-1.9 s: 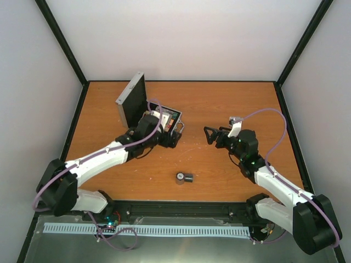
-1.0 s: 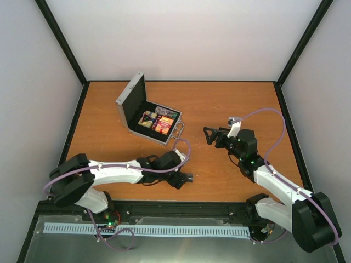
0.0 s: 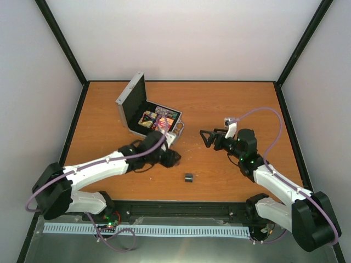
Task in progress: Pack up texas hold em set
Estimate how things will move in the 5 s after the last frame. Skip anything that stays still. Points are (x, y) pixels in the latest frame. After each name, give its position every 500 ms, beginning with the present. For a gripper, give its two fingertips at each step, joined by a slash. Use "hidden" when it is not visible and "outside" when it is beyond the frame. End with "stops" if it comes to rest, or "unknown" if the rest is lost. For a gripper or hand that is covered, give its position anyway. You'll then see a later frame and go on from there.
brown poker chip stack: (177, 163) (176, 151) (175, 144) (175, 144) (174, 144) (174, 144) (175, 145) (179, 149) (179, 152) hidden hidden
robot's left gripper: (174, 153)/(180, 156) (172, 131)/(176, 133) (173, 136)/(175, 138) (173, 137)/(174, 138) (173, 138)/(174, 140) (171, 135)/(175, 139) (158, 120)/(170, 126) (170, 138)/(182, 145) (172, 143)/(184, 151) stops
robot's right gripper: (201, 131)/(214, 130) (183, 152)/(189, 142) (175, 154)/(179, 141) (171, 154)/(173, 143) (171, 152)/(172, 144) (170, 152)/(172, 145) (173, 152)/(177, 146) (174, 152)/(180, 146) (175, 154)/(180, 148) stops

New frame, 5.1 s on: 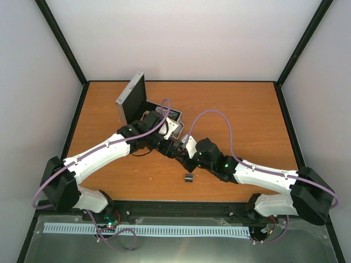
robot's left gripper: (172, 145)/(183, 152) (171, 145)/(184, 153) (170, 146)/(182, 154) (168, 146)/(183, 154) (173, 147)/(185, 155) (174, 147)/(186, 154) (172, 148)/(184, 155) (154, 154)/(169, 158) (153, 155)/(169, 158) (157, 149)/(172, 153) (160, 150)/(174, 157)
robot's right gripper: (175, 156)/(181, 150) (176, 156)/(182, 150) (176, 157)/(182, 151) (177, 157)/(183, 151) (176, 157)/(182, 151) (179, 157)/(185, 151) (177, 159)/(184, 153) (168, 160)/(175, 156) (168, 161)/(175, 157) (166, 159)/(178, 153) (183, 143)/(201, 137)

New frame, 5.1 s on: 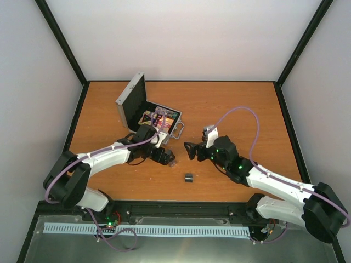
robot's left gripper: (160, 151)/(175, 158) (166, 153)/(179, 161) (166, 155)/(180, 164) (164, 157)/(177, 165) (162, 153)/(174, 160) (146, 105)/(159, 109) (147, 109)/(159, 113) (149, 134)/(162, 137) (152, 131)/(164, 134) stops
robot's right gripper: (185, 143)/(202, 137) (186, 143)/(202, 138) (187, 143)/(203, 139) (188, 143)/(203, 139) (190, 140)/(206, 136) (198, 125)/(216, 122) stops

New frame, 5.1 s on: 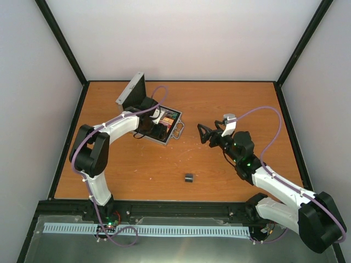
robot's left gripper: (154, 133)/(166, 136) (154, 133)/(167, 136) (156, 132)/(169, 136) (153, 131)/(169, 135) (169, 143)/(184, 150) (178, 173)/(193, 181) (186, 174)/(200, 183) (187, 176)/(196, 183) (188, 178)/(193, 182) (182, 176)/(192, 184) (184, 176)/(193, 184)
robot's right gripper: (199, 125)/(215, 122) (199, 125)/(215, 122) (199, 125)/(215, 122) (199, 125)/(215, 122) (203, 125)/(220, 123) (208, 128)/(226, 127) stops

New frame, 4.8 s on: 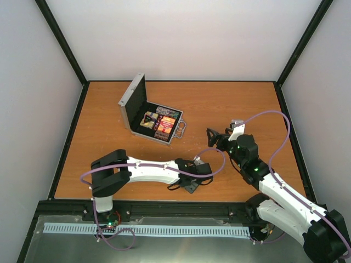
robot's left gripper: (184, 176)/(193, 184) (186, 177)/(192, 182) (185, 163)/(190, 167) (154, 103)/(160, 105) (152, 104)/(158, 105) (148, 103)/(153, 105) (151, 105)/(156, 107) (150, 107)/(156, 109) (148, 106)/(157, 109) (155, 98)/(167, 102) (131, 88)/(149, 91)

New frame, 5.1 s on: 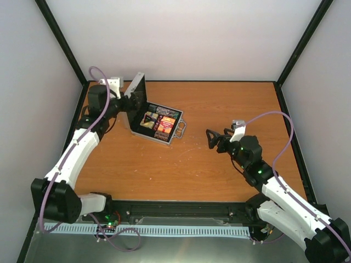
aluminum poker case: (151, 112) (155, 113) (158, 121) (158, 122) (158, 122) (158, 122) (158, 122) (158, 122) (158, 122) (162, 122) (177, 128)
robot's left gripper: (125, 93)/(142, 93) (133, 102)/(147, 101) (166, 121)/(180, 125) (145, 101)/(159, 103) (142, 112)/(155, 110) (146, 112)/(158, 110) (154, 114)/(165, 114) (140, 105)/(155, 105) (140, 112)/(154, 111) (147, 114)/(159, 113) (163, 118)/(174, 120)
robot's right gripper: (208, 130)/(225, 129) (209, 132)/(226, 131) (208, 132)/(225, 131) (201, 133)/(217, 133) (189, 136)/(205, 137) (190, 136)/(205, 134) (189, 135)/(205, 134) (190, 136)/(206, 134) (189, 138)/(204, 136) stops

